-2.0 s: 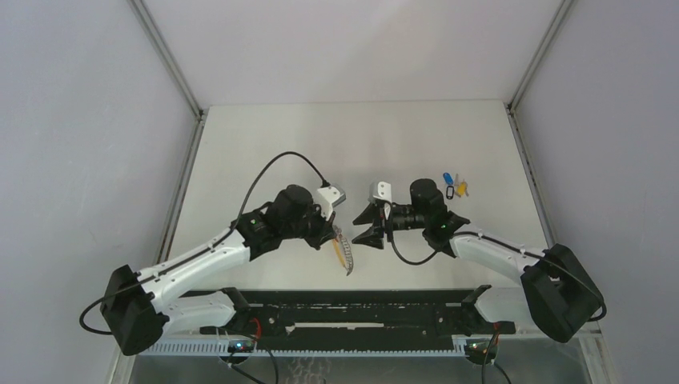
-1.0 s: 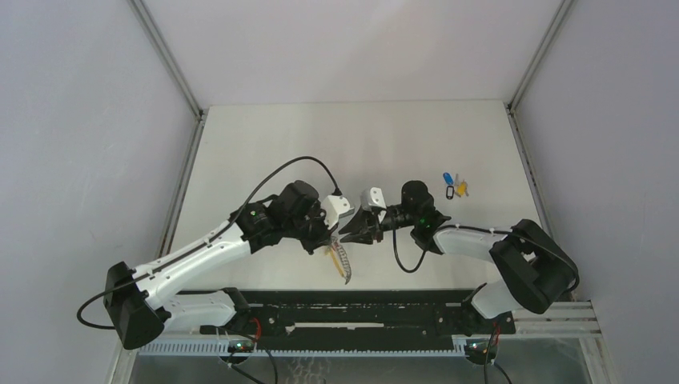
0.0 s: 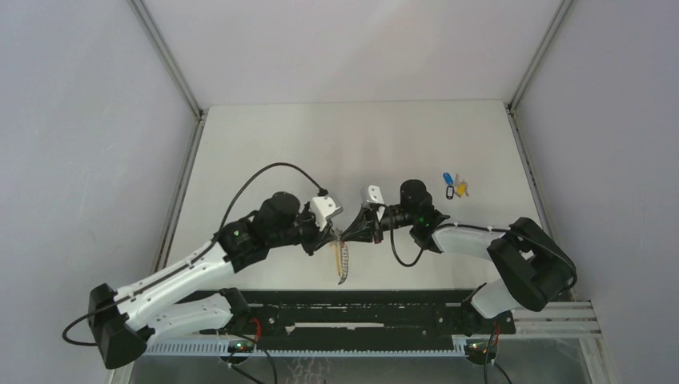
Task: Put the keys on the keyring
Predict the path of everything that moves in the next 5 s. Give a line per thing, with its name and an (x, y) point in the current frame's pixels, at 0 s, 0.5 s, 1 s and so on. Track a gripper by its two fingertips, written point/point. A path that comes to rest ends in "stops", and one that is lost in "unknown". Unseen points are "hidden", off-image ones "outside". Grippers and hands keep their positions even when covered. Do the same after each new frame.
robot's left gripper: (335, 234)/(336, 236) (331, 228)/(336, 235) (340, 226)/(345, 236) (339, 226)/(345, 237) (340, 227)/(344, 240) (345, 235)/(347, 244) (347, 237)/(348, 243) stops

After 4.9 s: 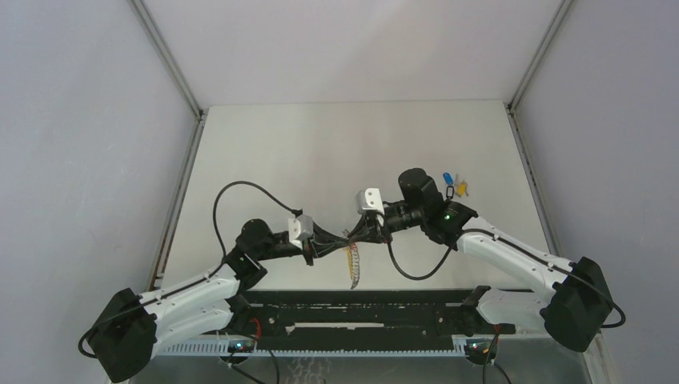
large metal keyring with yellow handle: (352, 260) (349, 253) (342, 245) (337, 240) (336, 240) stops
key with black tag: (451, 191) hidden hidden hidden (451, 191) (449, 191) (442, 195) (427, 206) (412, 218) stops
robot's left gripper: (349, 241)/(349, 241) (347, 235)/(347, 235) (336, 224)/(336, 224) (329, 224)/(329, 224) (328, 224)/(328, 224) stops
robot's right gripper: (348, 240)/(347, 238) (359, 236)/(359, 222) (404, 195)/(418, 188) (442, 190)/(455, 191) (445, 188)/(456, 189) (446, 189)/(455, 190) (442, 193)/(447, 193) (428, 200)/(432, 200) (404, 214)/(410, 213) (416, 208)/(423, 210) (410, 208)/(415, 211)

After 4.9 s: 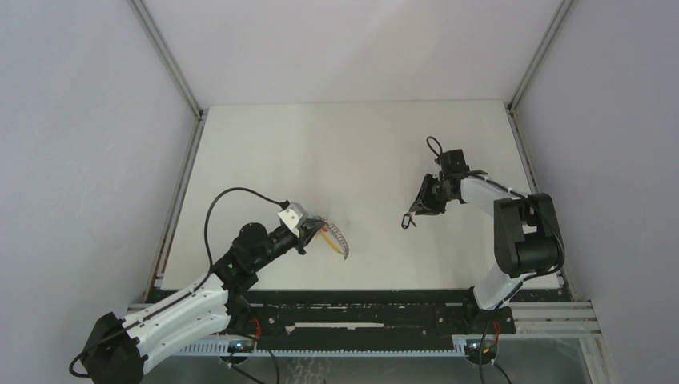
large metal keyring with yellow handle: (333, 237) (333, 237) (333, 237) (333, 237) (333, 238) (333, 239) (339, 241) (343, 246) (342, 254) stops
key with black tag: (408, 221) (408, 221) (408, 221) (406, 217) (404, 212) (391, 209) (382, 218) (373, 230) (363, 242) (359, 241) (354, 238)
robot's left gripper: (324, 221)/(324, 221) (324, 221)/(324, 221) (324, 221)/(324, 221) (324, 221)/(324, 221) (323, 222)/(323, 222) (323, 221)/(323, 221) (330, 225)/(330, 225) (338, 232)/(338, 232) (339, 237)/(339, 237) stops
robot's right gripper: (411, 209)/(416, 212) (411, 212)/(415, 214) (410, 210)/(413, 212) (410, 211)/(411, 211) (408, 205)/(408, 205) (389, 206)/(389, 205) (381, 209)/(381, 208) (369, 229)/(369, 229) (361, 238)/(361, 237) (358, 237)/(358, 237) (352, 235)/(352, 234)

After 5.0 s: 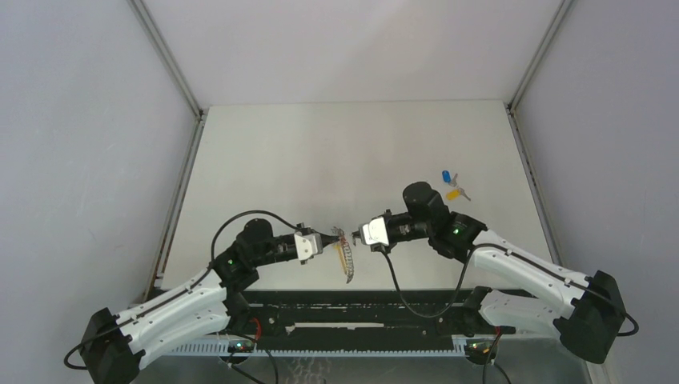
large metal keyring with yellow handle: (344, 255) (344, 255) (345, 256) (346, 256) (344, 256) (344, 257) (344, 256) (340, 250) (327, 235) (315, 220) (309, 216)
robot's left gripper: (339, 238)/(339, 238) (340, 239)/(340, 239) (340, 239)/(340, 239) (341, 240)/(341, 240) (341, 240)/(341, 240) (341, 240)/(341, 240) (341, 240)/(341, 240) (338, 235)/(338, 235) (319, 220)/(319, 220) (300, 207)/(300, 207) (295, 206)/(295, 206)
robot's right gripper: (352, 235)/(352, 234) (349, 239)/(349, 238) (349, 239)/(349, 238) (349, 238)/(349, 238) (349, 239)/(348, 238) (348, 240)/(348, 240) (345, 236)/(344, 236) (344, 235)/(343, 234) (361, 229)/(361, 228) (377, 252)/(377, 251) (368, 244)/(368, 243)

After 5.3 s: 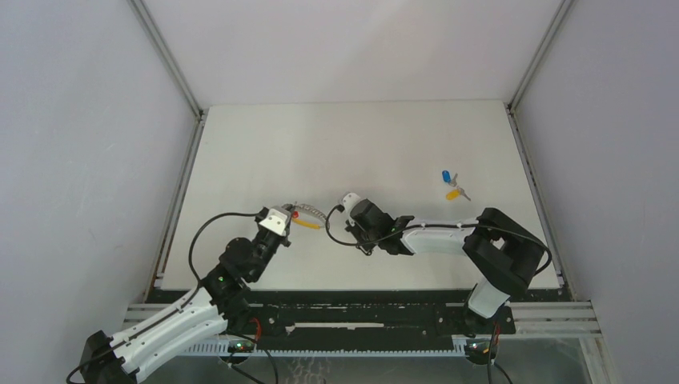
robot's right gripper: (361, 236)/(361, 236) (359, 230)/(359, 229) (356, 225)/(356, 224) (356, 228)/(356, 227) (354, 225)/(355, 224) (351, 217)/(360, 209) (357, 215)/(367, 210) (355, 224)/(363, 222) (354, 227)/(359, 225) stops

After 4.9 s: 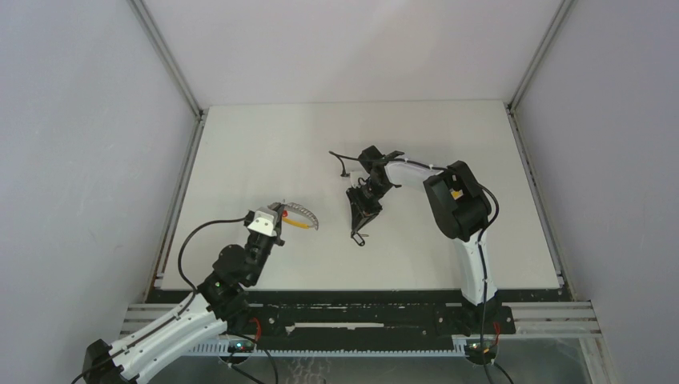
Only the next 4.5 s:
large metal keyring with yellow handle: (298, 215) (303, 220) (311, 227) (323, 237) (333, 247) (336, 249) (337, 248) stops
key with black tag: (359, 238) (359, 232) (359, 234) (362, 227) (358, 230) (349, 234) (343, 234) stops
robot's left gripper: (283, 204)/(283, 204) (284, 204)/(284, 204) (300, 213)/(300, 213) (316, 221)/(316, 221) (333, 227)/(333, 227) stops
robot's right gripper: (355, 228)/(357, 227) (358, 227)/(358, 226) (359, 225)/(359, 225) (360, 220)/(361, 219) (358, 225)/(358, 224) (347, 230)/(347, 229) stops

